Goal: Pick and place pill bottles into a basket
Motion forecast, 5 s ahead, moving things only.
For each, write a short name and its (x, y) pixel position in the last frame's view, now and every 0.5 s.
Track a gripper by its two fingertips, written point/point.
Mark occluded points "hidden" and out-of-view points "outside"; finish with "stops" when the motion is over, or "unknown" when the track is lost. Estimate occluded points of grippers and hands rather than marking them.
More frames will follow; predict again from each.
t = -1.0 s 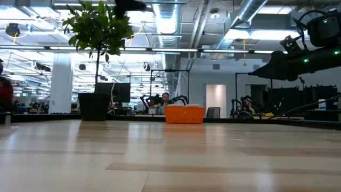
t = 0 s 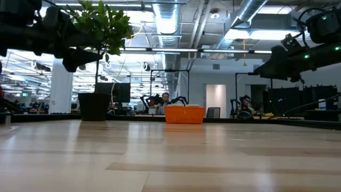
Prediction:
robot's left gripper: (103, 56)/(101, 43) (95, 66)/(97, 56) (94, 70)/(97, 63) (95, 78)/(98, 70) (95, 77)/(98, 70) (95, 74)/(96, 66) (94, 56)/(93, 44) stops
robot's right gripper: (254, 73)/(260, 76) (261, 61)/(267, 66) (261, 67)/(267, 71) (259, 71)/(266, 75) stops

